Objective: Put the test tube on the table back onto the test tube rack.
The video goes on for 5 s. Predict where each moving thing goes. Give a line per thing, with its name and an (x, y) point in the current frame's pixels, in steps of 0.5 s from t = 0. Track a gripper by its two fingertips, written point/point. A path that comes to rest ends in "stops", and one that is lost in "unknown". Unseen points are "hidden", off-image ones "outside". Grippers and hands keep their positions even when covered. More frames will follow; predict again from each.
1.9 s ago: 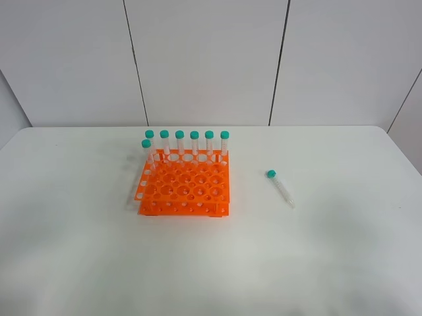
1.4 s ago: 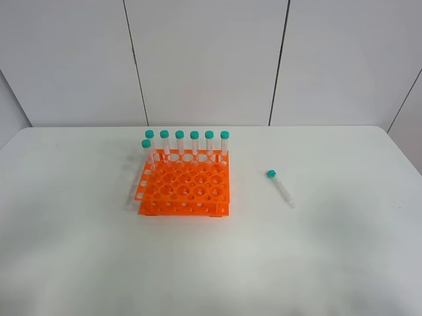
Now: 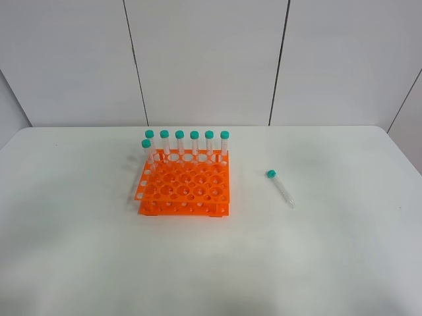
right gripper: outside (359, 118)/(367, 109) (306, 156)/(311, 148) (285, 183)/(291, 177) (281, 188)/(296, 184) (280, 196)/(297, 193) (283, 200)/(300, 196) (283, 202)/(300, 199) (283, 203)/(299, 200) (284, 202)/(297, 199) (287, 198)/(292, 196)

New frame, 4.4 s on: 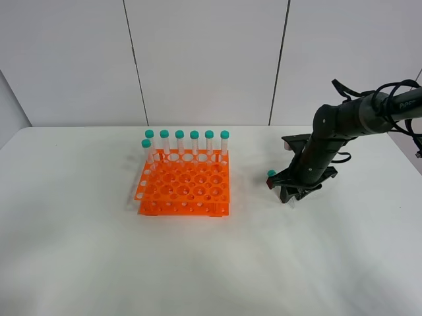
clear test tube with teal cap: (282, 189) (283, 188) (280, 175) (278, 140) (264, 110) (203, 80) (164, 86) (150, 97) (165, 121) (173, 127) (176, 134)
right gripper: (284, 203)/(298, 199) (287, 202)/(293, 199) (286, 190)/(291, 187) (282, 156)/(288, 153) (270, 127)/(275, 124) (210, 100)/(216, 96) (170, 107)/(178, 103) (153, 120)/(162, 115) (166, 143)/(175, 138) (174, 152)/(184, 145) (179, 159)/(188, 152)

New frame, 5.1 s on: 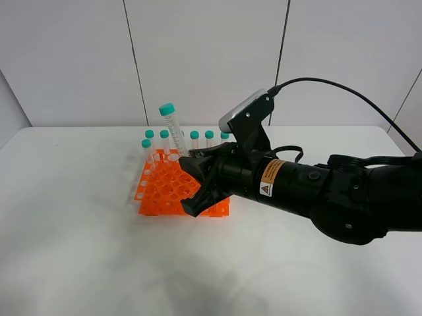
left gripper: outside outside outside outside outside outside (66, 109)/(59, 105) (127, 98)/(119, 96) (146, 92)/(138, 91) (159, 107)/(151, 104) (167, 103)/(159, 101)

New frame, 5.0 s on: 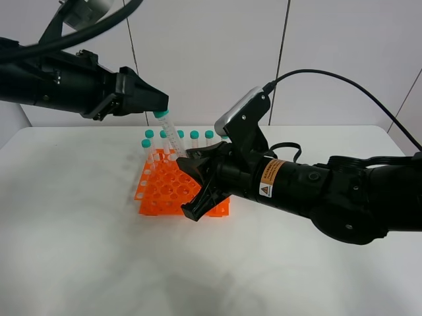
clear test tube with teal cap: (173, 137) (171, 133) (171, 132) (171, 131) (170, 129) (170, 127) (166, 124) (165, 123) (167, 125) (164, 123) (160, 120)
right gripper: (177, 161)/(187, 153) (175, 157)/(185, 149) (175, 156)/(185, 148) (175, 155)/(185, 147) (175, 153)/(185, 145) (175, 151)/(185, 143) (166, 159)/(180, 144) (161, 161)/(177, 144) (164, 158)/(181, 141) (168, 161)/(184, 145) (175, 167)/(191, 153)
left gripper: (167, 103)/(159, 101) (168, 101)/(160, 99) (174, 101)/(165, 99) (179, 101)/(170, 99) (180, 99)/(171, 97) (180, 98)/(173, 96) (177, 92)/(171, 90) (176, 90)/(170, 88) (178, 91)/(172, 89) (175, 89)/(169, 88) (169, 86)/(164, 84)

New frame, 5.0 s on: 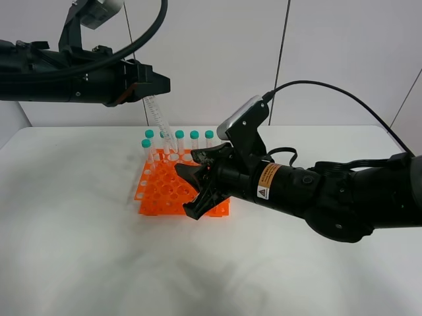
right gripper: (175, 167)/(191, 153) (210, 161)/(225, 151) (241, 155)/(256, 147) (291, 148)/(297, 135) (331, 151)/(332, 128) (351, 153)/(354, 130) outside outside outside outside outside

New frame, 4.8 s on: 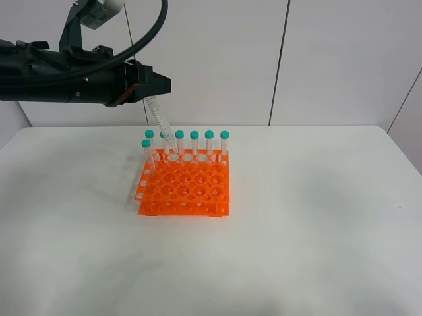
clear test tube with teal cap: (160, 120) (160, 120) (160, 120) (160, 120) (160, 120) (159, 119) (159, 116) (158, 112) (151, 121) (148, 130) (158, 134)
left gripper: (170, 86)/(164, 85) (170, 86)/(164, 85) (170, 86)/(164, 85) (170, 86)/(164, 85) (170, 87)/(164, 85) (169, 86)/(163, 84) (165, 85)/(165, 82) (161, 85)/(167, 79) (152, 94)/(157, 88) (148, 103)/(150, 98) (155, 111)/(158, 106)

